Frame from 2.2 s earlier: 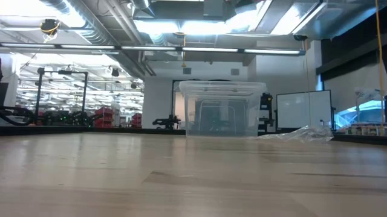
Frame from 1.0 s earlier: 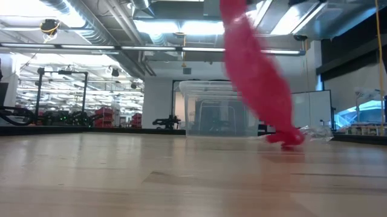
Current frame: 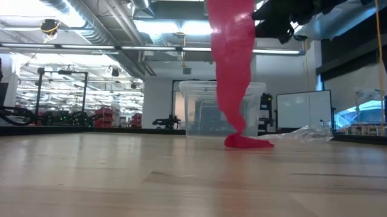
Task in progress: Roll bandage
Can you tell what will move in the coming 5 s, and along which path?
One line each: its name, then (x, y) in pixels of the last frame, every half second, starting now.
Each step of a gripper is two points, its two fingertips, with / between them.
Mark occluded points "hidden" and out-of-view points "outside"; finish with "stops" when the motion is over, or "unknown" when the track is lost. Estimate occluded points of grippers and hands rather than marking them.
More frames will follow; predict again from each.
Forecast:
red bandage: (233, 61) (229, 60) (239, 61) (236, 61) (235, 60) (235, 61) (234, 61) (236, 65) (240, 71) (234, 76) (228, 78)
robot's right gripper: (252, 18)/(248, 34) outside outside outside outside outside outside outside outside outside outside

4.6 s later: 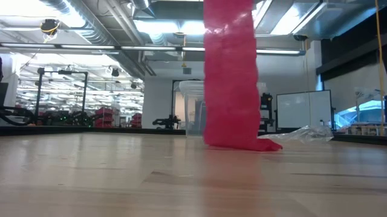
red bandage: (231, 77) (229, 77) (233, 74) (233, 74) (247, 74) (298, 75) (267, 43) (236, 11) (297, 16) (311, 22) (279, 23)
robot's right gripper: outside outside outside outside outside outside outside outside outside outside (234, 8)/(234, 9)

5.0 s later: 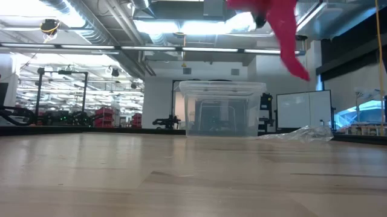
red bandage: (279, 23) (264, 31) (272, 41) (287, 51) (257, 52) (249, 57) (226, 64) (140, 71) (134, 77) (143, 84) (142, 91)
robot's left gripper: outside outside outside outside outside outside outside outside outside outside (172, 2)/(172, 1)
robot's right gripper: (234, 8)/(234, 9) outside outside outside outside outside outside outside outside/(245, 8) (236, 11)/(225, 32) (210, 41)/(209, 52)

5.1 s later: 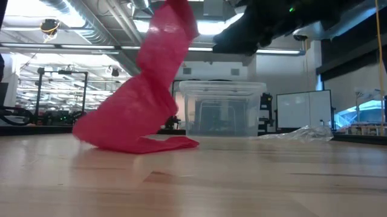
red bandage: (142, 92) (229, 79) (234, 74) (238, 71) (239, 72) (240, 72) (240, 73) (237, 73) (238, 74) (244, 72) (299, 68)
robot's left gripper: (179, 1)/(179, 0) outside outside outside outside outside outside outside outside outside outside
robot's right gripper: (216, 39)/(214, 49) (269, 40)/(264, 47) (265, 45)/(259, 56) (259, 38)/(253, 49) (255, 57)/(255, 58) (260, 41)/(257, 47) outside/(278, 10) (264, 5)/(255, 20) (244, 7)/(240, 13) outside outside

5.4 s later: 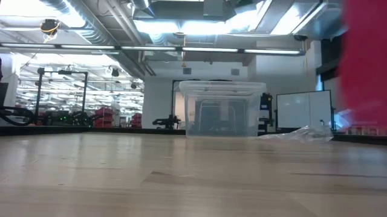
red bandage: (368, 65) (239, 10) (295, 17) (308, 23) (327, 21) (290, 41) (311, 46) (261, 80) (250, 69) (236, 61) (224, 73)
robot's left gripper: outside outside outside outside outside outside outside outside outside outside (191, 13)/(190, 13)
robot's right gripper: outside outside outside outside (237, 16)/(237, 16) (237, 4)/(236, 5) (246, 0)/(237, 25) outside/(239, 25) (238, 2)/(240, 22) (227, 24)/(233, 36) (242, 38)/(244, 47)

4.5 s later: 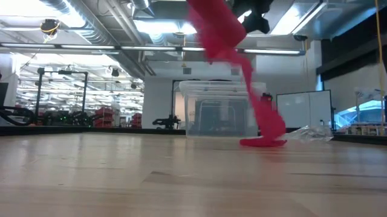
red bandage: (236, 61) (224, 73) (250, 77) (252, 74) (246, 74) (236, 74) (232, 73) (234, 73) (231, 74) (228, 75) (228, 73)
robot's left gripper: outside (191, 13)/(190, 13) outside outside outside outside outside outside outside outside outside
robot's right gripper: (227, 24)/(233, 36) (242, 38)/(244, 47) (278, 6)/(268, 23) (287, 30)/(275, 45) (292, 13)/(284, 25) (286, 5)/(276, 22) outside outside outside (238, 6)/(238, 6) outside

